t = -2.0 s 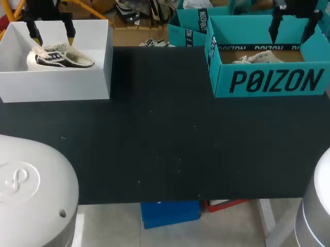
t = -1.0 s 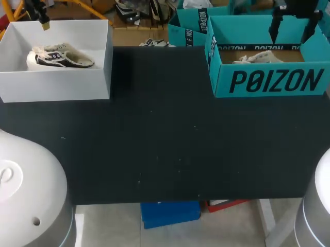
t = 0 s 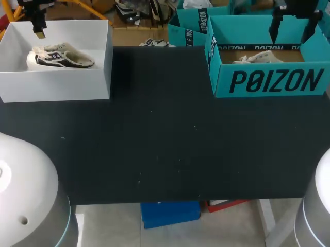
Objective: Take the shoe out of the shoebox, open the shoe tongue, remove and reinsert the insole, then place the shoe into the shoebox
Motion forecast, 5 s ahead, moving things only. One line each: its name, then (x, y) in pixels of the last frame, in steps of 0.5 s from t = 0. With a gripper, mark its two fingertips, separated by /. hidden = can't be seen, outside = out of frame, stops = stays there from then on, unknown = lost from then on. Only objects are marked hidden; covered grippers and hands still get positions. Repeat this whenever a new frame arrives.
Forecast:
black and white canvas shoe: (61, 60) (61, 60) (61, 60) (61, 60) (61, 60) (61, 60) (61, 60) (60, 57) (59, 48) (64, 34) (78, 34)
robot's left gripper: (44, 29)/(43, 38) (46, 43)/(45, 50) (51, 48)/(49, 56) (55, 51)/(53, 59) (56, 58)/(54, 63) (59, 62)/(57, 68) (59, 68)/(58, 72) (62, 67)/(62, 67) (60, 53)/(60, 53) (64, 37)/(64, 38) (79, 35)/(79, 36)

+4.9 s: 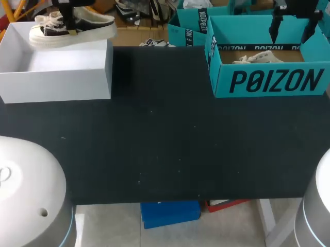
black and white canvas shoe: (73, 28) (101, 58) (112, 79) (124, 101) (136, 122) (140, 124) stops
robot's left gripper: (74, 33)/(74, 33) (103, 62)/(103, 62) (125, 100)/(125, 101) (135, 122)/(135, 123) (139, 128)/(139, 129) (143, 130)/(143, 134) (150, 107)/(150, 127) (138, 89)/(140, 110) (109, 89)/(106, 108) (99, 90)/(95, 109) (100, 90)/(96, 109)

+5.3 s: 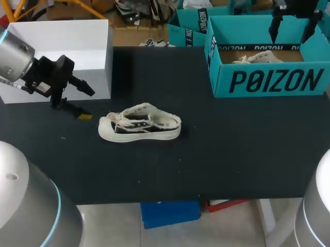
robot's left gripper: (94, 97)/(91, 116) (90, 108)/(88, 129) (89, 109)/(86, 130) stops
robot's right gripper: (274, 43)/(300, 42) (274, 43)/(300, 42) (274, 43)/(300, 42) (274, 43)/(300, 42) (274, 43)/(300, 42) (272, 43)/(298, 42) (242, 53)/(264, 44) (234, 71)/(248, 53) (233, 75)/(243, 56) (214, 91)/(217, 70) (198, 105)/(199, 83)

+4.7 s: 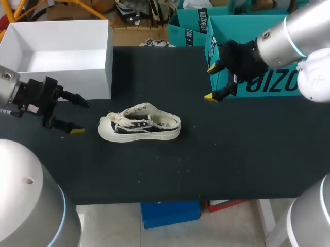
robot's right gripper: (207, 97)/(209, 75) (196, 104)/(197, 82) (189, 109)/(189, 86) (177, 118)/(176, 97) (169, 128)/(170, 107) (170, 134)/(171, 113) (170, 136)/(171, 116) (167, 137)/(168, 118) (165, 136)/(166, 117) (161, 137)/(161, 118) (161, 136)/(161, 120)

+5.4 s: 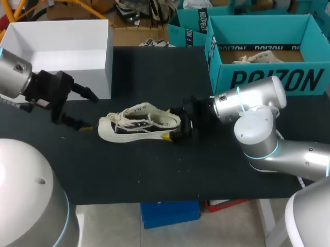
robot's left gripper: (97, 103)/(92, 127) (100, 99)/(106, 117) (99, 99)/(109, 113) (111, 103)/(131, 108) (116, 107)/(140, 102) (123, 109)/(149, 108) (138, 108)/(163, 112) (134, 106)/(158, 114) (128, 110)/(151, 120) (124, 114)/(147, 123) (135, 117)/(141, 120)

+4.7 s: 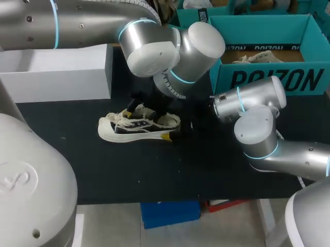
robot's left gripper: (129, 115)/(145, 122) (140, 116)/(141, 116) (139, 108)/(141, 109) (132, 105)/(133, 105) (118, 108)/(119, 109) (110, 113)/(112, 113) (106, 116)/(113, 115) (98, 107)/(123, 105) (103, 101)/(129, 100) (121, 92)/(133, 94) (129, 93)/(129, 93)

